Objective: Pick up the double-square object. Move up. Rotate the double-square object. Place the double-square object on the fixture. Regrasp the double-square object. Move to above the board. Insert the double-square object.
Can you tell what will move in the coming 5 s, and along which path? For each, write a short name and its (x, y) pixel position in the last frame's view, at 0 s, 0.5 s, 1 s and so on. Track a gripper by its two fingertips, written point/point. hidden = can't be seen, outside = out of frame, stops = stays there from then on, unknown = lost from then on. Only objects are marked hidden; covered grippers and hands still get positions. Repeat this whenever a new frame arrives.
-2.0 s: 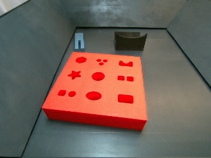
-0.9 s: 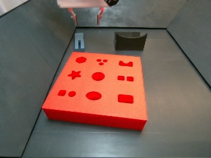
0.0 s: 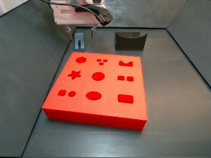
blue double-square peg: (79, 41) (79, 41) (82, 41) (81, 41) (81, 40) (81, 33) (88, 22) (92, 18) stops
gripper: (92, 38)/(74, 39) (92, 42)/(74, 42) (87, 42)/(79, 42) (86, 41)/(78, 41) (85, 41)/(77, 42) (85, 34)/(77, 35) (94, 22)/(86, 22) (97, 19)/(89, 19) (97, 20)/(89, 18) (96, 20)/(90, 18) (95, 21)/(91, 18)

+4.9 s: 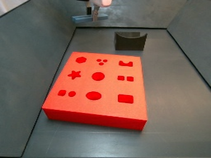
blue double-square peg: (91, 18) (91, 18) (91, 18) (91, 18) (92, 18) (92, 18) (93, 19) (92, 24) (92, 28) (92, 34) (93, 39)
gripper: (95, 21)/(91, 18) (94, 21)/(92, 18) (92, 21)/(93, 18) (91, 21)/(95, 18) (90, 20)/(96, 18) (89, 20)/(97, 19) (89, 19)/(97, 19) (88, 20)/(97, 21) (89, 31)/(97, 31) (89, 38)/(97, 38) (85, 37)/(102, 37)

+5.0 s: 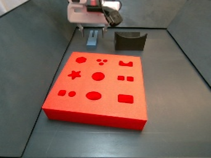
gripper: (85, 37)/(102, 37) (84, 26)/(103, 27) (83, 18)/(102, 18) (84, 22)/(101, 19) (86, 24)/(99, 19) (89, 24)/(96, 18) (92, 25)/(93, 18) (96, 25)/(90, 18) (99, 24)/(87, 18) (101, 23)/(84, 19) (102, 22)/(83, 20)

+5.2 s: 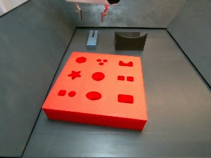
gripper: (102, 22)/(83, 20) (101, 28)/(83, 27) (101, 37)/(84, 36) (102, 41)/(85, 40) stops

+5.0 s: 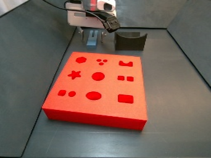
blue double-square peg: (93, 39) (92, 34) (92, 25) (91, 15) (90, 2) (98, 10) (108, 17) (120, 19) (130, 10) (134, 1) (133, 4)
gripper: (102, 41)/(85, 40) (97, 36)/(89, 36) (97, 27)/(89, 27) (97, 16)/(88, 16) (96, 2)/(87, 2) (104, 12)/(94, 12) (114, 21)/(105, 21) (124, 25)/(115, 25) (138, 10)/(128, 11) (139, 4)/(129, 5) (140, 4)/(129, 4)

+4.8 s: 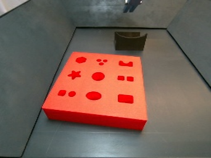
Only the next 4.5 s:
blue double-square peg: (133, 2) (132, 7) (132, 25) (131, 35) stops
gripper: (139, 4)/(129, 4) (138, 9)/(128, 10) (137, 28)/(127, 28) (137, 35)/(128, 35) (143, 34)/(123, 33) (146, 18)/(125, 18) (152, 4)/(128, 2) outside outside outside

